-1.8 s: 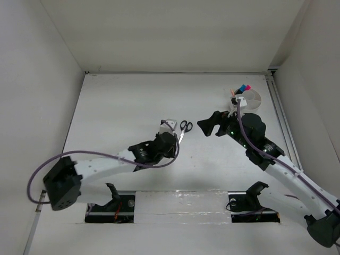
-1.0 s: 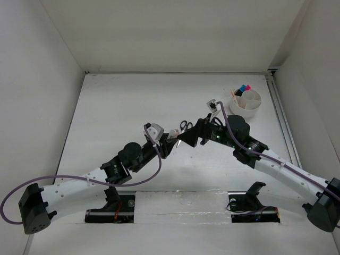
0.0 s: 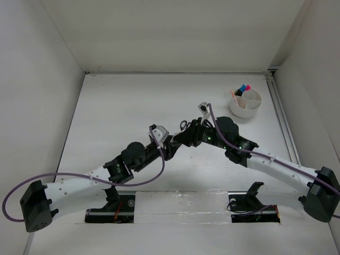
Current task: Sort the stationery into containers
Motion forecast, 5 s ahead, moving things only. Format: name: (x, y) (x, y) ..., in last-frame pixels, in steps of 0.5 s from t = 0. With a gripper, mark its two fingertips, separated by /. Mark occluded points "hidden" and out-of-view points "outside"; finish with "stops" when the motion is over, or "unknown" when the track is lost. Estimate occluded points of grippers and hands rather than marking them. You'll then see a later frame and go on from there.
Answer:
small pink and white stapler: (175, 138) (213, 110) hidden hidden hidden hidden hidden hidden hidden hidden hidden
robot's left gripper: (175, 136)/(180, 141) (161, 131)/(180, 138) (141, 138)/(161, 135) (142, 139)/(162, 137) (144, 139)/(164, 138) (145, 139)/(165, 139) (145, 139)/(166, 138) (145, 138)/(165, 138) (150, 140)/(171, 140) (159, 115)/(176, 116) (166, 119)/(181, 122)
robot's right gripper: (173, 138)/(176, 136) (202, 102)/(207, 103) (261, 97)/(265, 101) (269, 97)/(273, 101) (262, 95)/(267, 99) (260, 96)/(264, 100) (257, 97)/(262, 101) (253, 97)/(262, 104) (245, 86)/(259, 95) (220, 98)/(236, 102) (214, 104)/(229, 106)

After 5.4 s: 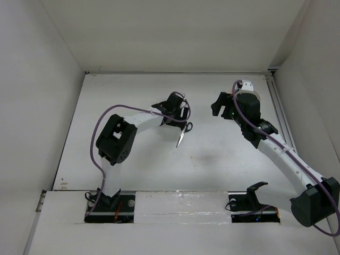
black-handled scissors: (184, 132) (183, 131) (182, 130) (183, 126) (190, 116) (195, 107) (194, 106) (217, 91) (246, 80) (256, 77) (256, 79)
robot's left gripper: (169, 122)/(182, 125) (173, 122)/(183, 124) (179, 121)/(180, 121) (181, 103)/(182, 103) (184, 90)/(185, 90) (188, 94)/(189, 94) (187, 95)/(188, 95) (155, 101)/(177, 102) (134, 132)/(155, 135) (138, 133)/(159, 136) (140, 133)/(160, 138)
robot's right gripper: (212, 105)/(228, 106) (211, 108)/(226, 109) (211, 107)/(226, 107) (205, 116)/(215, 113) (196, 117)/(202, 107) (190, 109)/(196, 101) (190, 101)/(191, 100) (212, 85)/(213, 84) (249, 71)/(250, 70) (257, 72)/(258, 72) (254, 75)/(255, 75)

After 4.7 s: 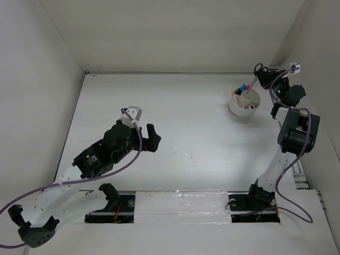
black-handled scissors: (257, 76) (255, 81) (252, 87) (247, 92) stops
robot's left gripper: (140, 133)/(160, 137) (140, 133)/(160, 137) (140, 132)/(160, 137) (141, 132)/(160, 137) (140, 132)/(160, 137) (124, 131)/(145, 129) (100, 133)/(121, 123) (99, 134)/(120, 126) (107, 137)/(128, 132) stops
robot's right gripper: (257, 71)/(258, 71) (253, 78)/(253, 78) (253, 83)/(254, 83) (251, 85)/(253, 85) (255, 80)/(261, 82) (243, 78)/(256, 77) (237, 102)/(255, 106) (241, 129)/(258, 131) (234, 139)/(250, 137) stops

